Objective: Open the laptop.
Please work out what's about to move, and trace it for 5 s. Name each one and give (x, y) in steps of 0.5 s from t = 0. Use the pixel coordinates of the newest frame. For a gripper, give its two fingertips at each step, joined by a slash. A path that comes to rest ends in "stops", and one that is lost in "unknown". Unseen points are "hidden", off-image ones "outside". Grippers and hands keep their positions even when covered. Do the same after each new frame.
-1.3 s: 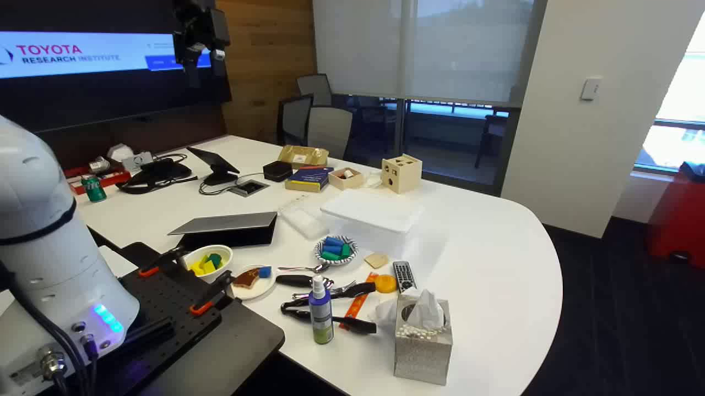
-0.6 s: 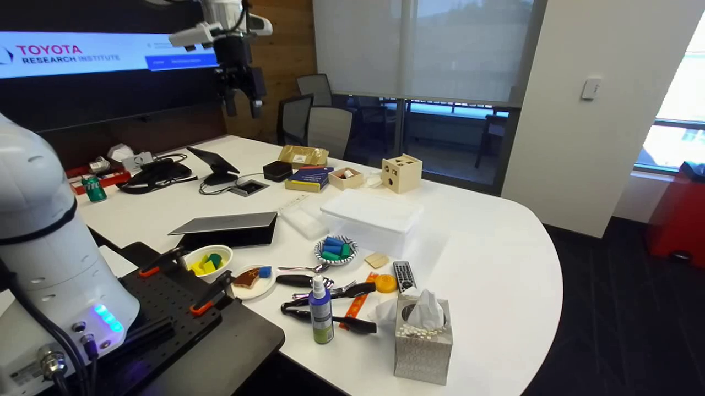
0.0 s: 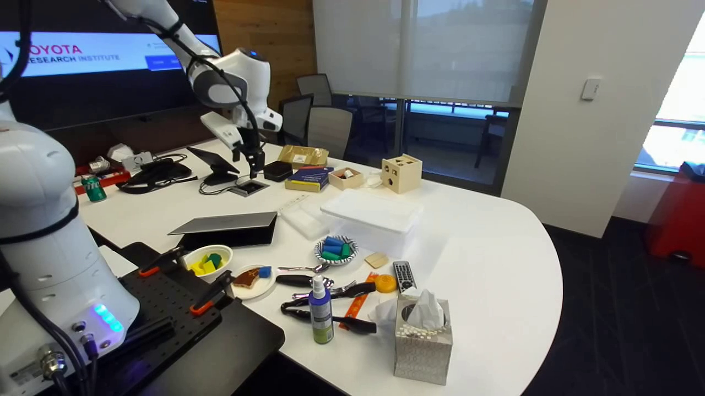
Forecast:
gripper: (254, 177)/(237, 162) (250, 206)/(241, 186) (249, 225)/(246, 203) (245, 240)/(243, 218) (249, 234)/(245, 212) (249, 230)/(245, 208) (249, 229)/(244, 207) (248, 226)/(241, 204) (246, 224)/(237, 203) (249, 217)/(239, 197) (250, 215)/(239, 195)

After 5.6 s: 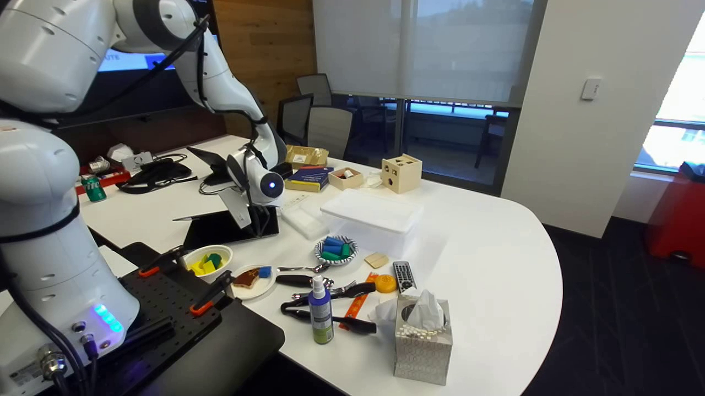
grey laptop: (227, 225) (228, 223) (229, 222) (229, 220) (229, 217) (229, 216) (229, 214) (229, 212) (229, 210) stops
gripper: (252, 209)/(239, 190) (252, 204)/(238, 186) (251, 199)/(236, 182) (248, 192)/(232, 176) (247, 188)/(231, 172) (246, 185)/(229, 169) (244, 181)/(226, 167) (240, 179)/(222, 165) (237, 177)/(219, 164) (233, 173)/(216, 159) (230, 169)/(215, 153)

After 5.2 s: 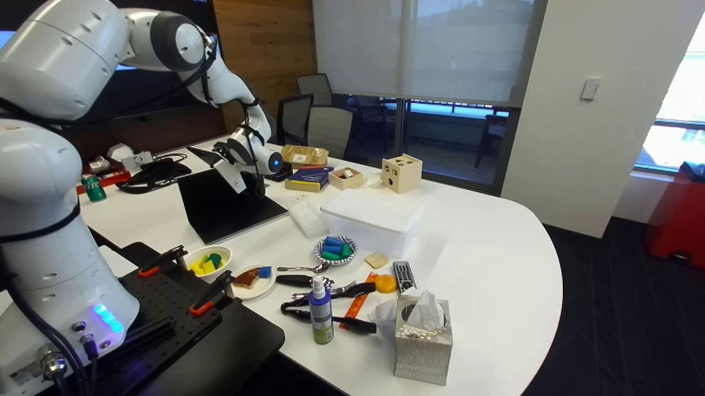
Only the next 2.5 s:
gripper: (229, 168)/(215, 152) (227, 164)/(214, 147) (225, 162)/(214, 145) (230, 161)/(220, 144) (256, 165)/(245, 149) (275, 191)/(260, 175)

